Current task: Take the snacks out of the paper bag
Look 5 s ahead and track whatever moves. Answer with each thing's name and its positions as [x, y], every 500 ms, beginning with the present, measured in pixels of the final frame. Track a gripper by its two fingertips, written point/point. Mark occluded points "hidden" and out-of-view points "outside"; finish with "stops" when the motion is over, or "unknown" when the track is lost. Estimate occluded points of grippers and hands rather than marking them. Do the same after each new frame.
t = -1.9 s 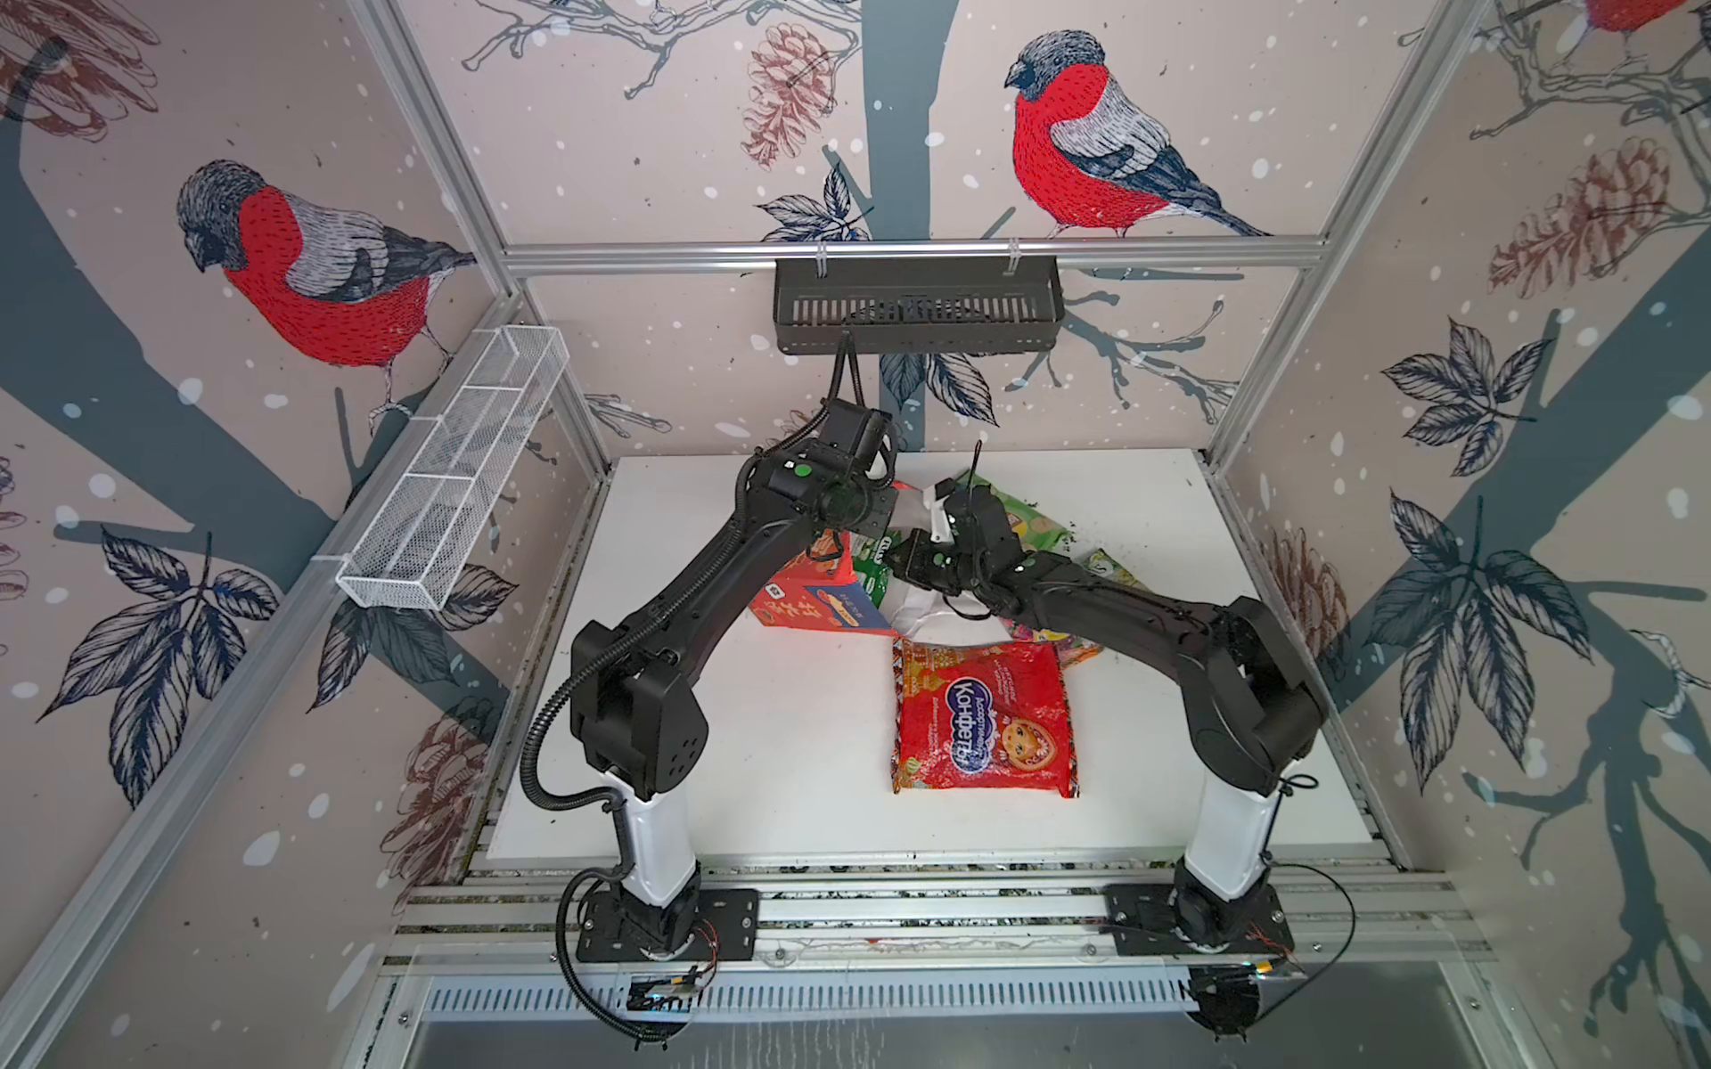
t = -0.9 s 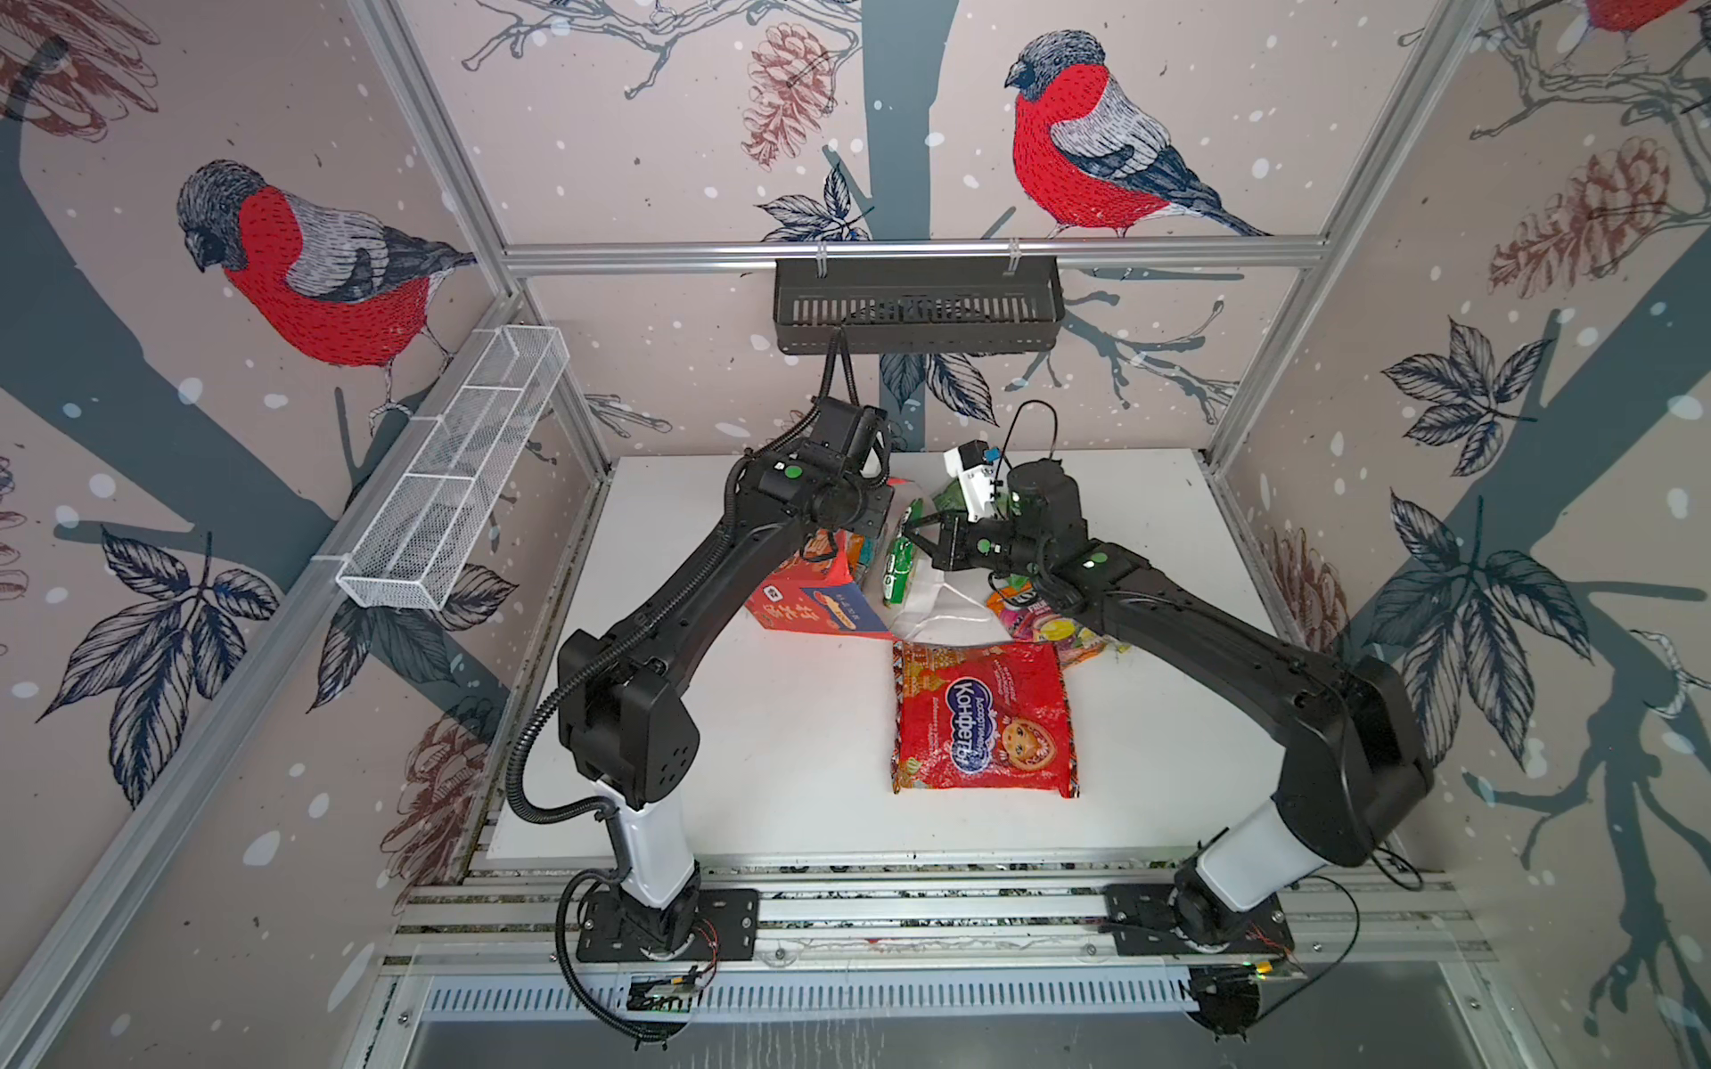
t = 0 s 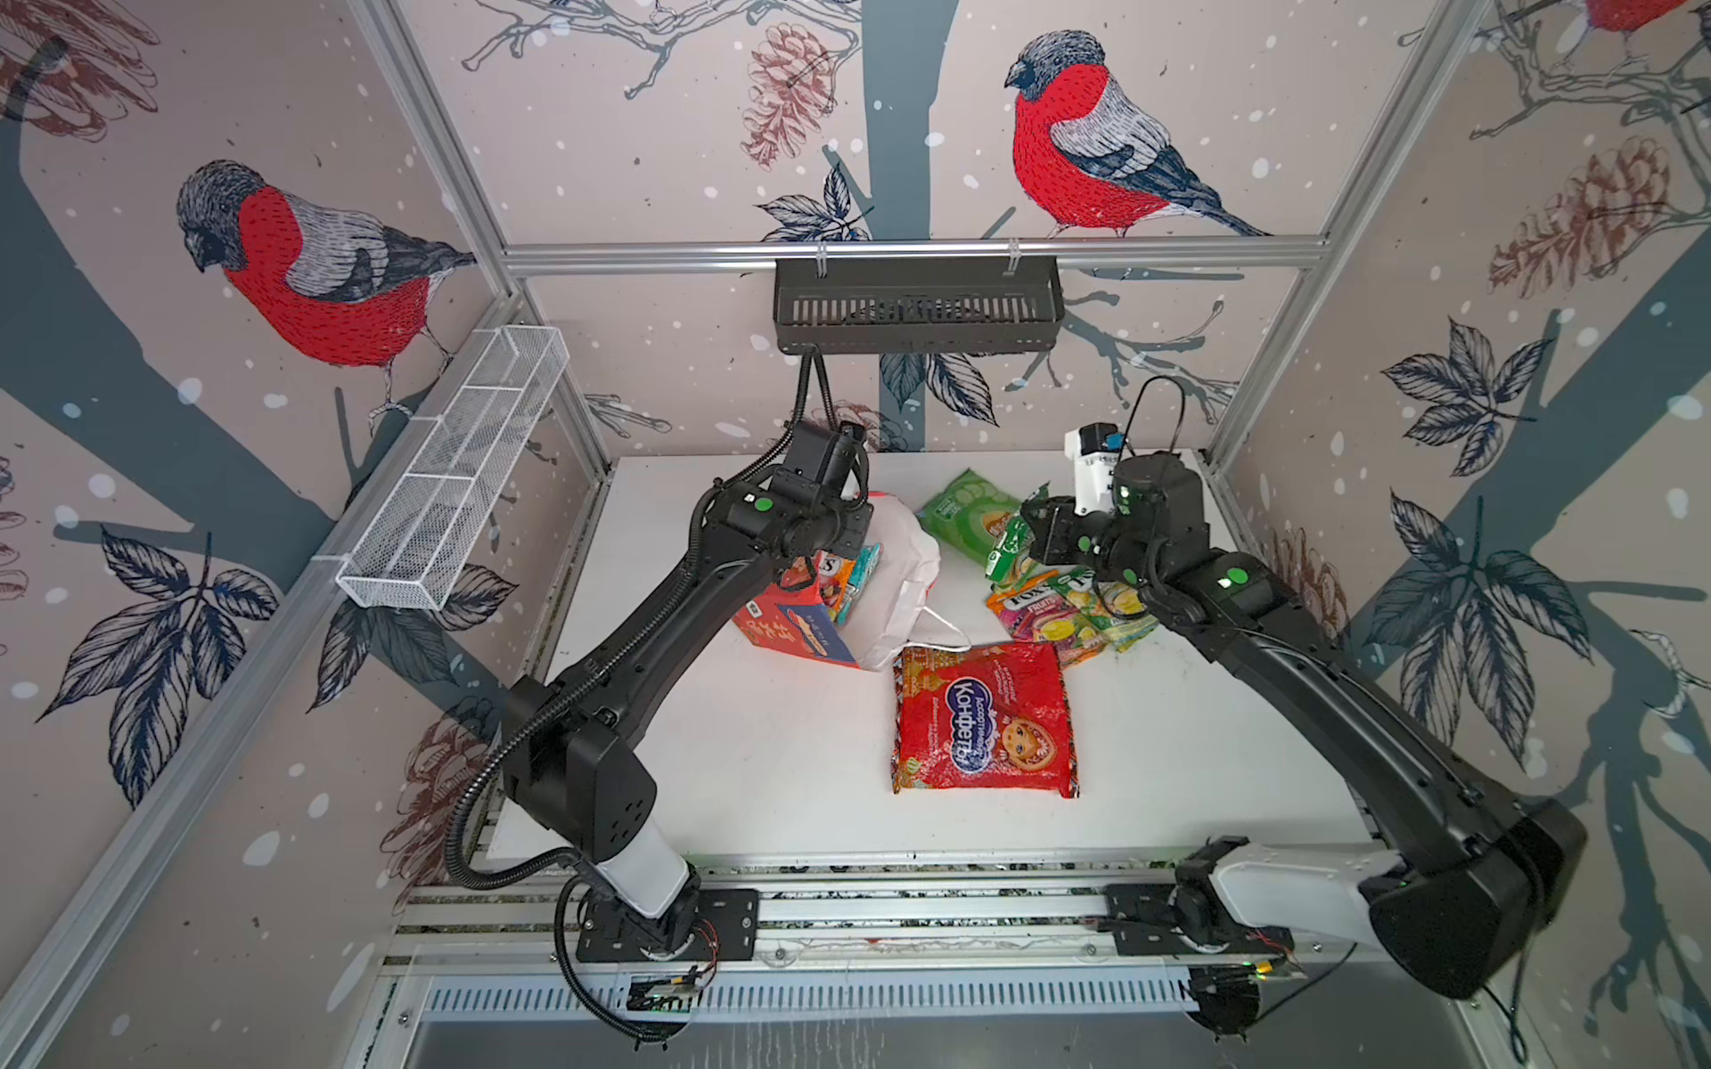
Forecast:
red paper bag: [837, 585] [833, 594] [829, 598] [829, 599] [827, 601] [833, 588] [831, 586] [831, 594] [826, 619] [826, 611] [831, 595]
green candy packet: [1011, 548] [1008, 577] [972, 592] [954, 608] stops
orange candy packet: [826, 577] [818, 588] [813, 593] [813, 593] [811, 595] [814, 583] [815, 581] [815, 591] [812, 611] [816, 606] [824, 594]
teal snack packet: [855, 583] [847, 591] [843, 595] [842, 596] [840, 598] [839, 584] [839, 581] [839, 593] [836, 613] stops
robot's left gripper: [843, 516]/[843, 516] [836, 526]/[836, 526] [831, 529]/[831, 529] [830, 528]/[830, 528] [826, 528]/[826, 528] [834, 522]/[834, 522] [842, 513]/[842, 513] [838, 522]/[838, 522] [826, 556]/[826, 556] [832, 537]/[832, 537] [843, 517]/[843, 517]
robot's right gripper: [1023, 509]/[1023, 509] [1020, 548]/[1020, 548] [971, 561]/[971, 561] [928, 577]/[929, 577] [918, 587]/[927, 590] [949, 533]/[963, 537] [876, 559]/[887, 558] [859, 583]/[872, 585] [858, 589]/[873, 591] [845, 584]/[859, 583] [881, 540]/[901, 537]

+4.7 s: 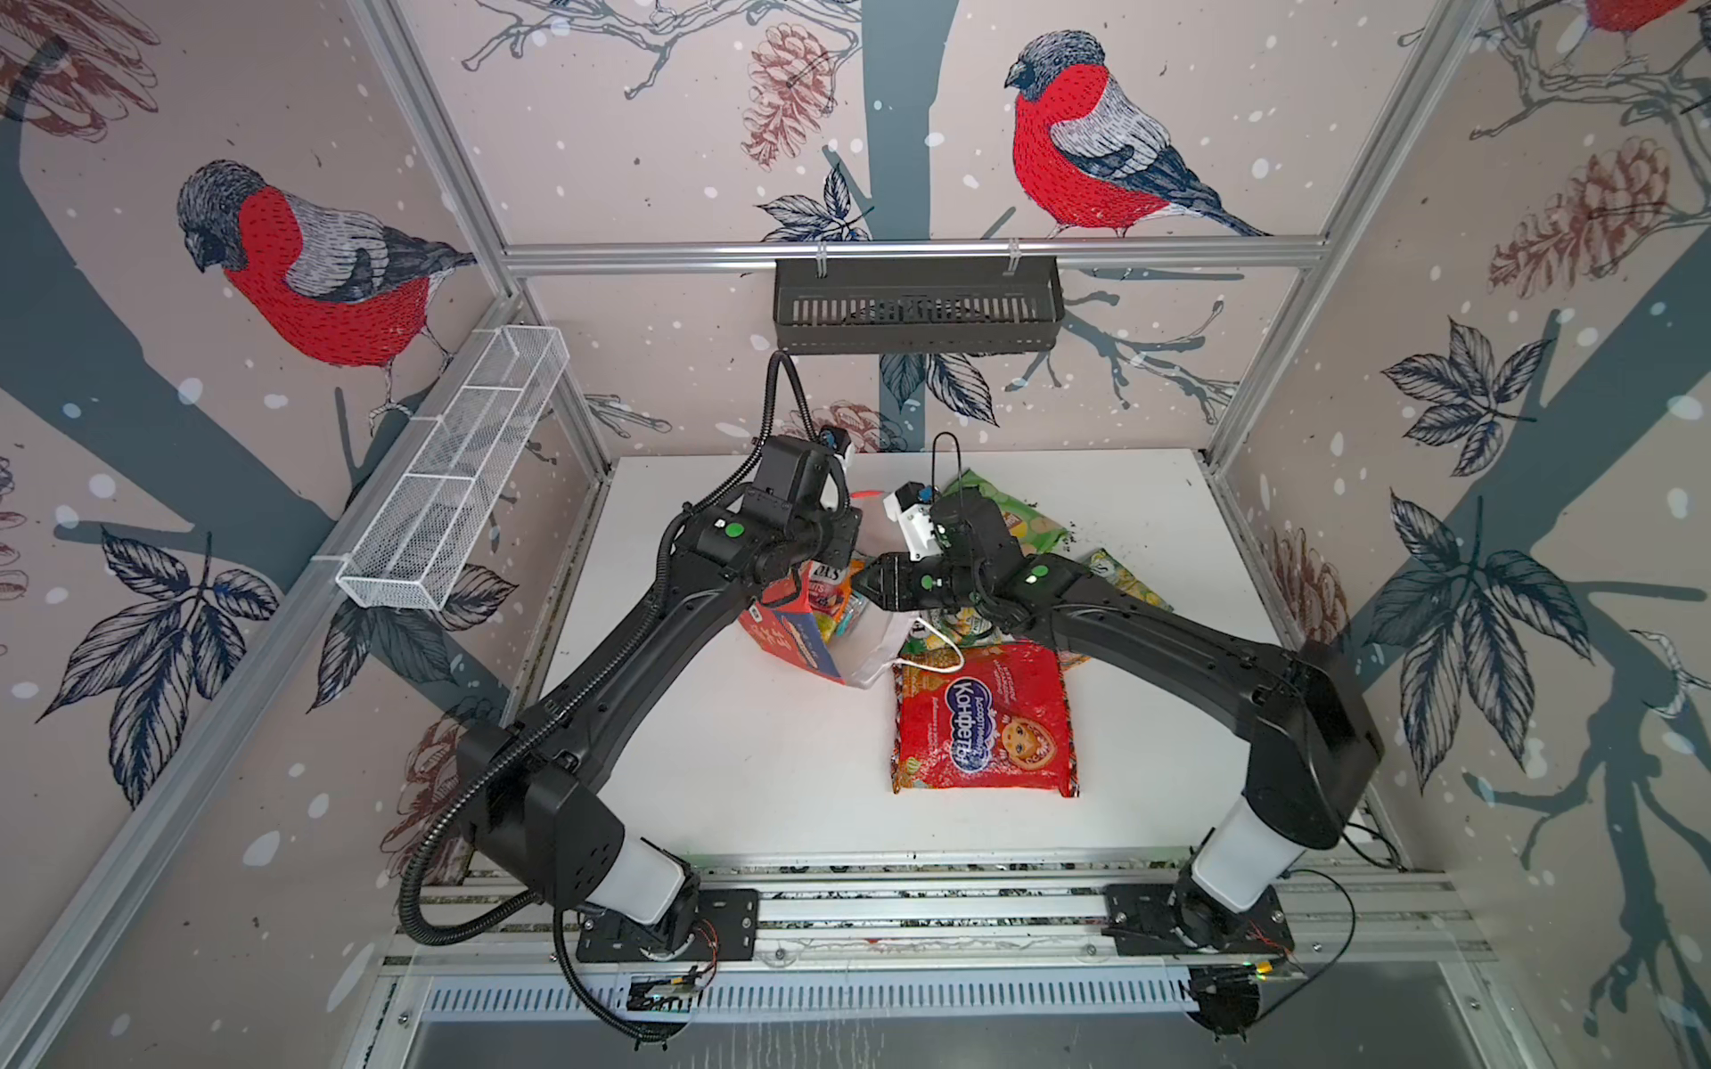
robot's left gripper: [840, 518]/[840, 518] [843, 520]/[843, 520] [851, 531]/[851, 531] [856, 536]/[856, 536] [853, 534]/[853, 534] [831, 499]/[844, 506] [779, 546]/[797, 553] [787, 570]/[803, 575] [781, 573]/[785, 574] [778, 563]/[778, 563] [785, 546]/[785, 546]
robot's right gripper: [851, 582]/[865, 582] [913, 515]/[935, 506] [901, 533]/[928, 515] [898, 527]/[925, 510] [898, 515]/[899, 514] [879, 517]/[879, 517] [876, 517]/[876, 517] [877, 521]/[877, 521] [877, 524]/[877, 524] [879, 515]/[902, 509] [879, 505]/[897, 504]

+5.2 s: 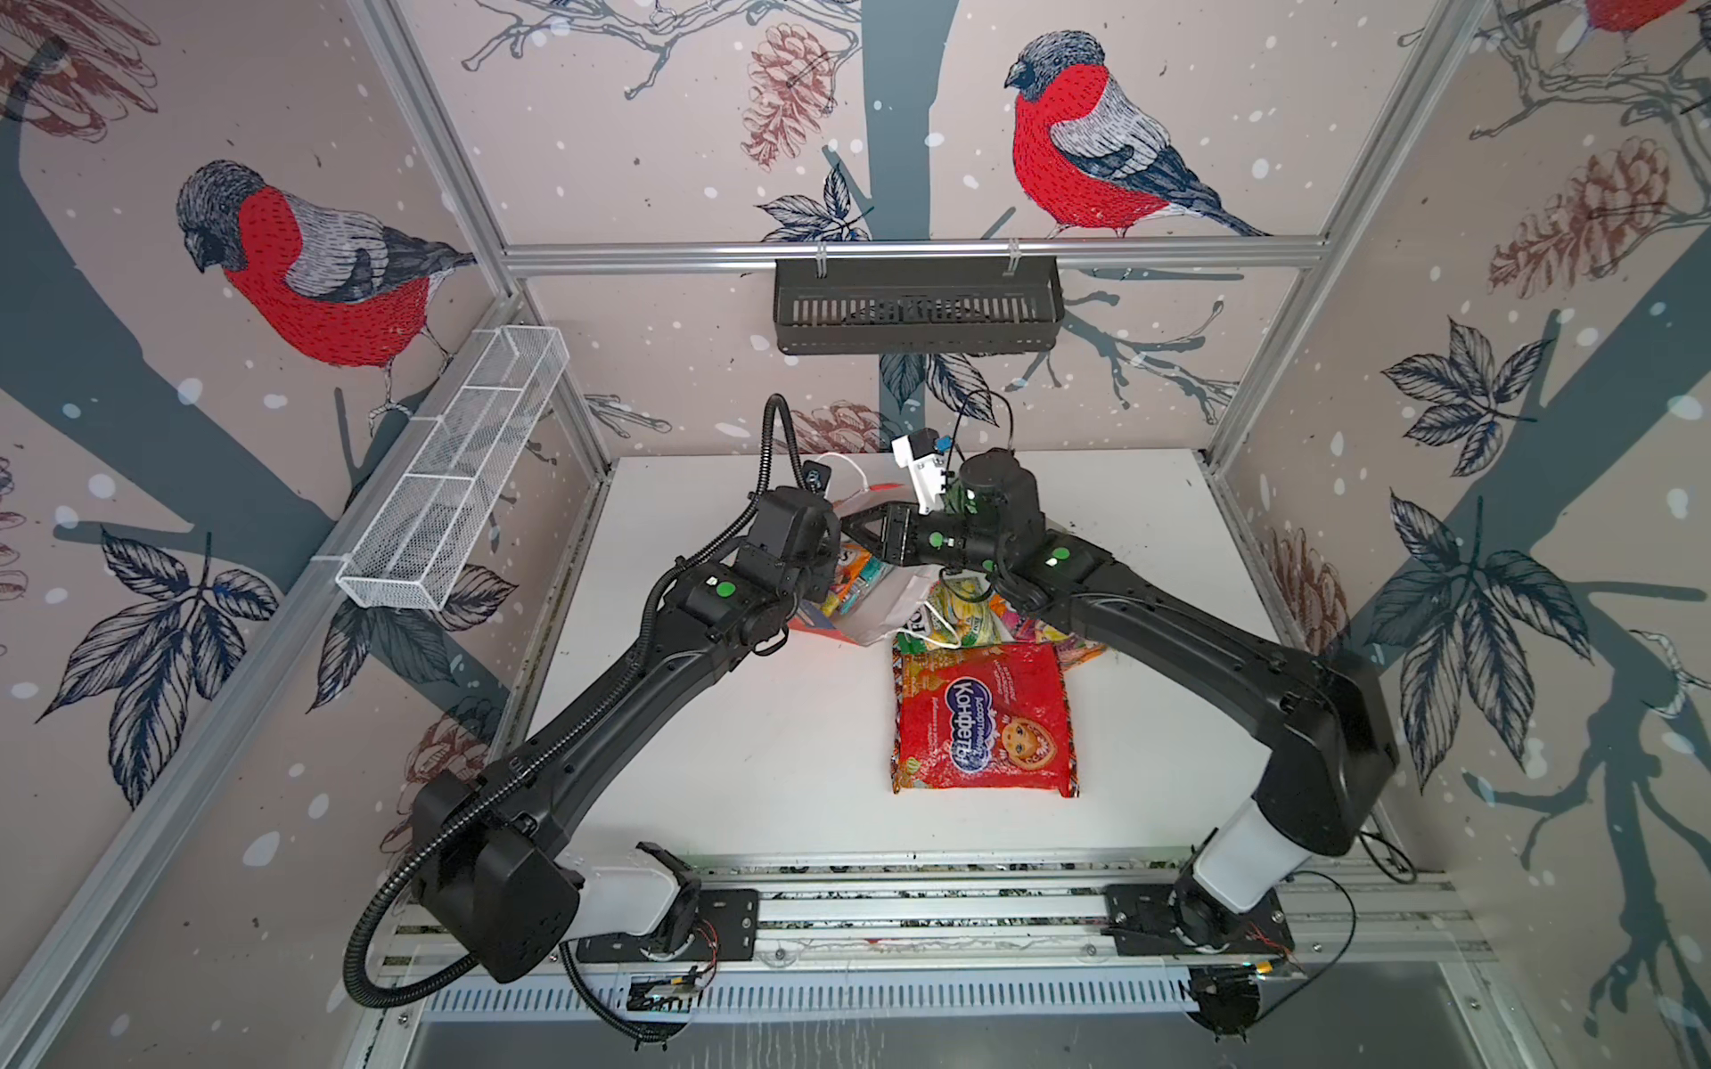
robot's left gripper: [802, 539]/[802, 539] [816, 544]/[816, 544] [836, 557]/[836, 557] [854, 550]/[854, 550] [868, 551]/[868, 551] [877, 559]/[877, 559] [880, 562]/[880, 562] [880, 569]/[880, 569] [865, 566]/[865, 566] [848, 559]/[848, 559] [849, 558]/[849, 558]
robot's right gripper: [841, 523]/[852, 524] [850, 565]/[860, 570] [864, 574]/[876, 579] [851, 577]/[867, 581] [863, 576]/[882, 582] [872, 557]/[893, 563] [868, 551]/[889, 556] [858, 557]/[870, 559] [869, 552]/[869, 552] [871, 539]/[874, 540] [831, 550]/[849, 554]

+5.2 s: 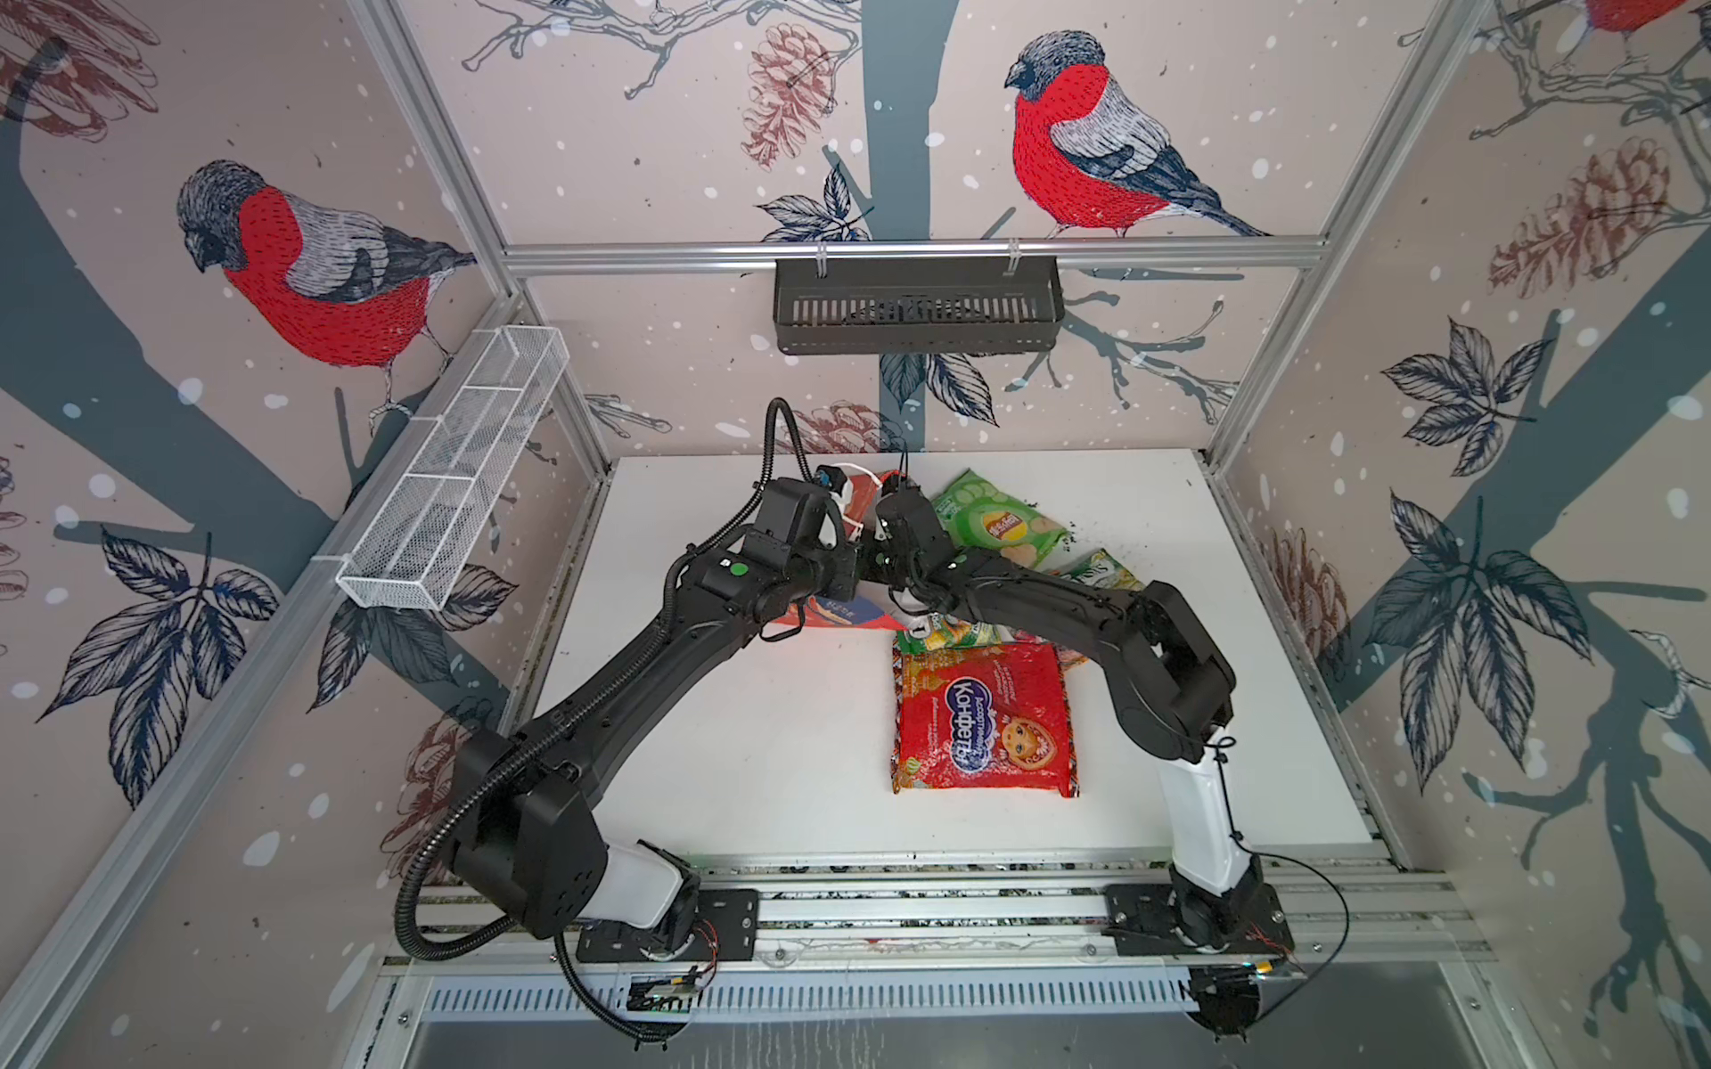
robot's left gripper: [852, 557]/[852, 557] [864, 571]/[864, 571] [874, 579]/[874, 579] [846, 564]/[846, 564] [818, 558]/[818, 558] [804, 540]/[804, 540] [820, 550]/[820, 550] [823, 575]/[823, 575] [819, 572]/[819, 572] [813, 553]/[813, 553] [824, 563]/[824, 563]
robot's right gripper: [831, 547]/[855, 552] [840, 542]/[866, 546] [836, 558]/[836, 558] [873, 553]/[873, 553] [864, 525]/[871, 527] [848, 559]/[852, 560] [848, 590]/[853, 591] [815, 570]/[829, 575] [849, 593]/[865, 596] [922, 533]/[948, 522] [911, 510]/[937, 492]

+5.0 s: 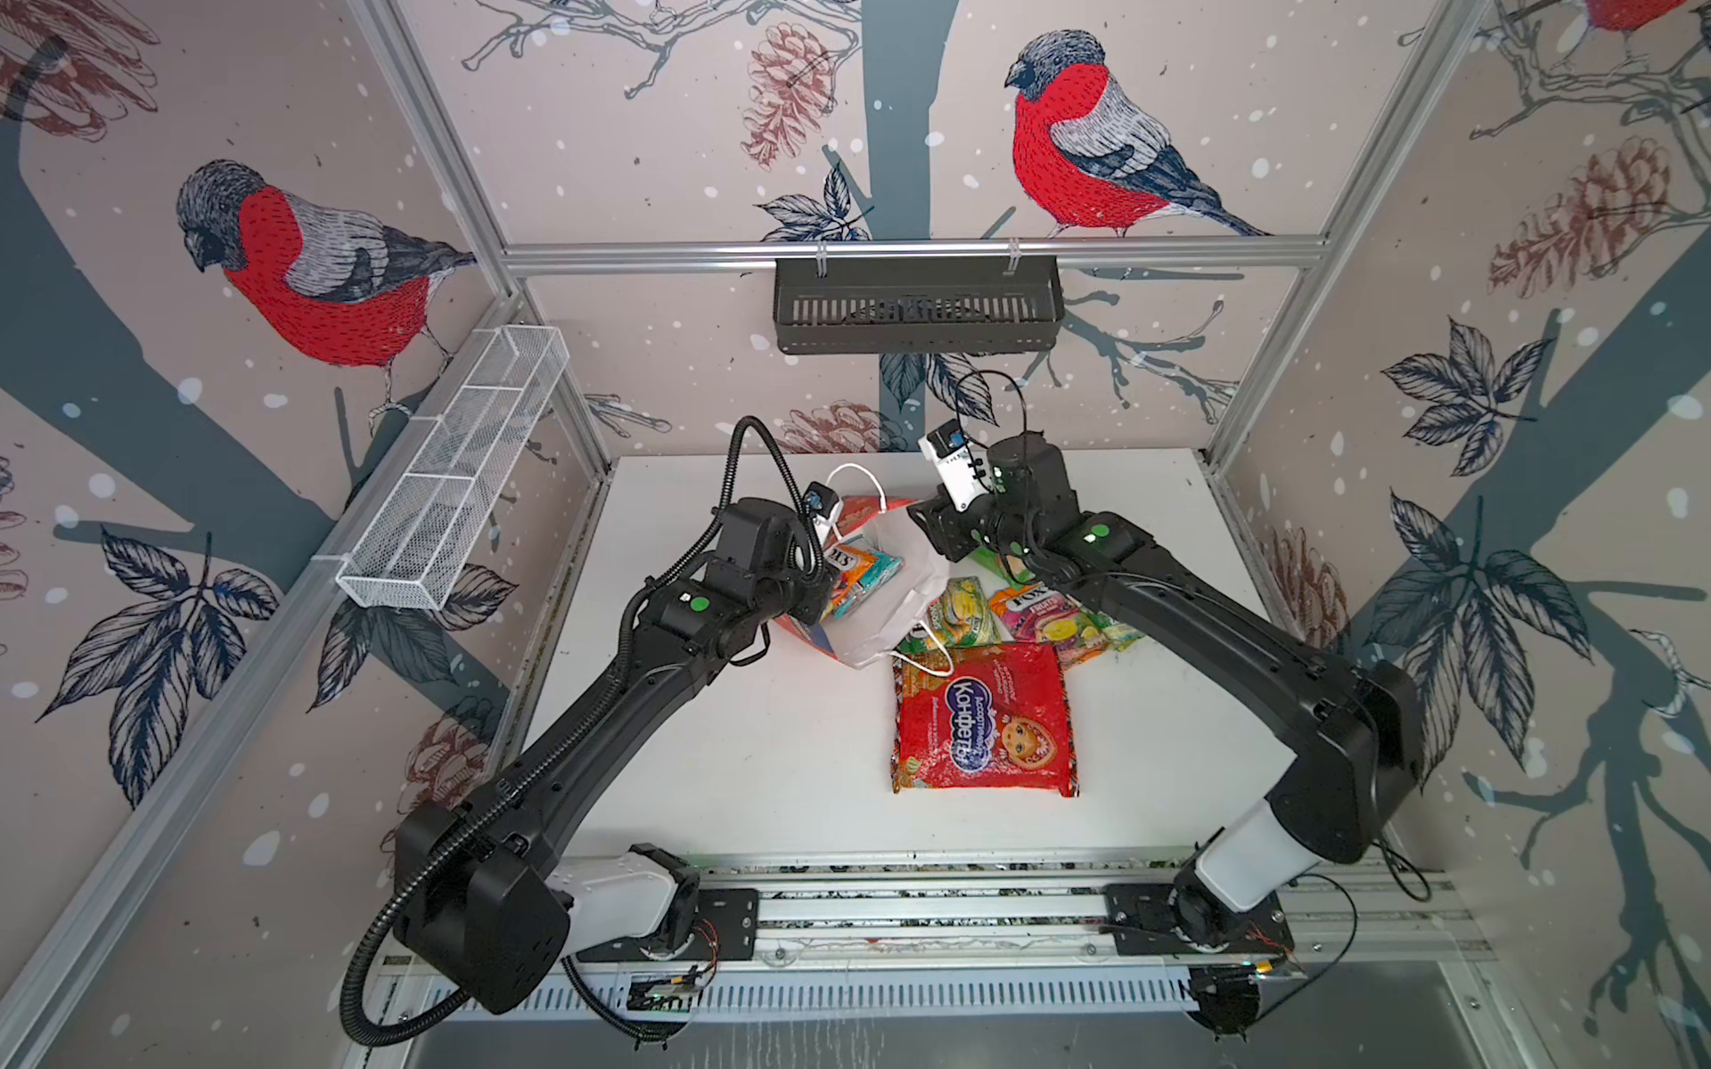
robot's left gripper: [824, 562]/[824, 562] [829, 562]/[829, 562] [828, 563]/[828, 563] [806, 526]/[820, 533] [768, 558]/[797, 566] [751, 603]/[782, 605] [753, 585]/[777, 587] [759, 587]/[759, 587] [782, 593]/[782, 593] [798, 584]/[798, 584] [808, 585]/[808, 585]
robot's right gripper: [911, 510]/[937, 492] [919, 517]/[945, 499] [915, 499]/[918, 497] [884, 529]/[884, 529] [890, 527]/[890, 527] [887, 529]/[887, 529] [887, 531]/[887, 531] [887, 533]/[888, 533] [893, 519]/[916, 517] [876, 569]/[884, 571] [821, 587]/[828, 592]

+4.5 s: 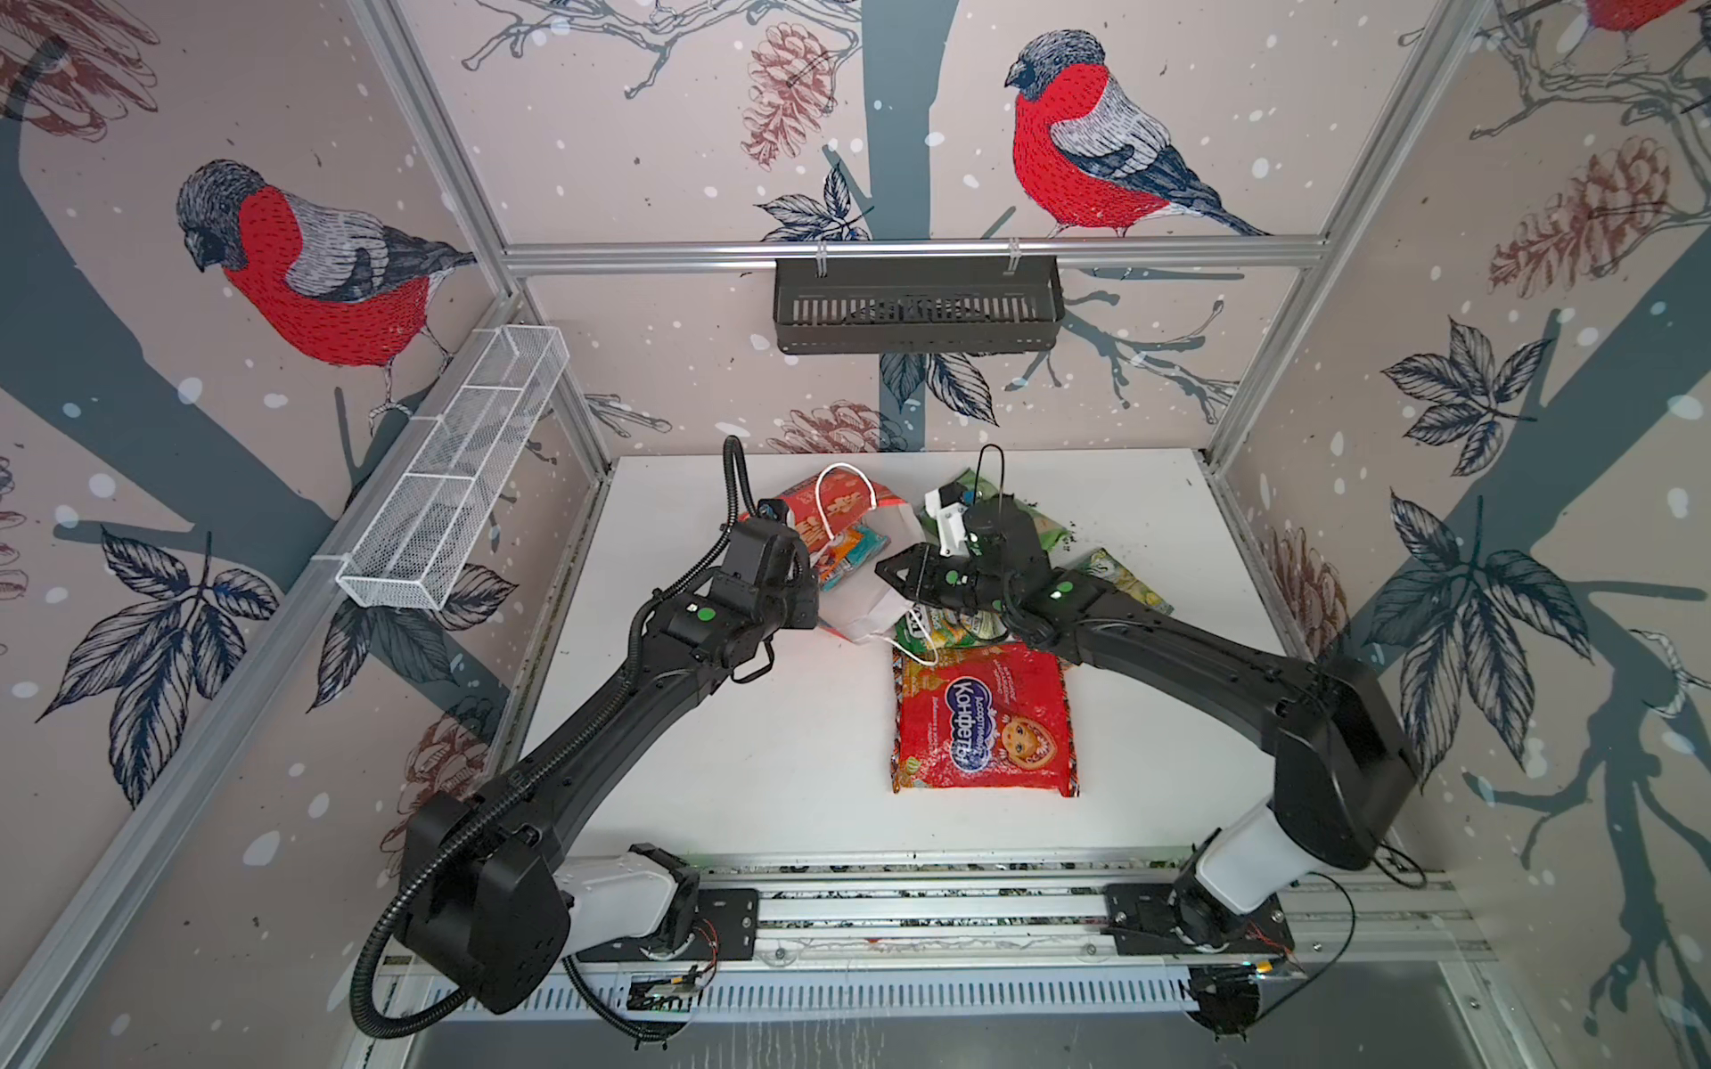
orange candy packet: [829, 551] hidden hidden hidden hidden hidden hidden [850, 569] [856, 563] [869, 556] [872, 561]
robot's right gripper: [876, 569]/[884, 572] [821, 587]/[828, 592] [835, 560]/[848, 568] [847, 552]/[860, 560] [838, 553]/[851, 560] [827, 568]/[827, 568] [850, 563]/[850, 563] [861, 562]/[861, 562] [865, 550]/[865, 550] stops

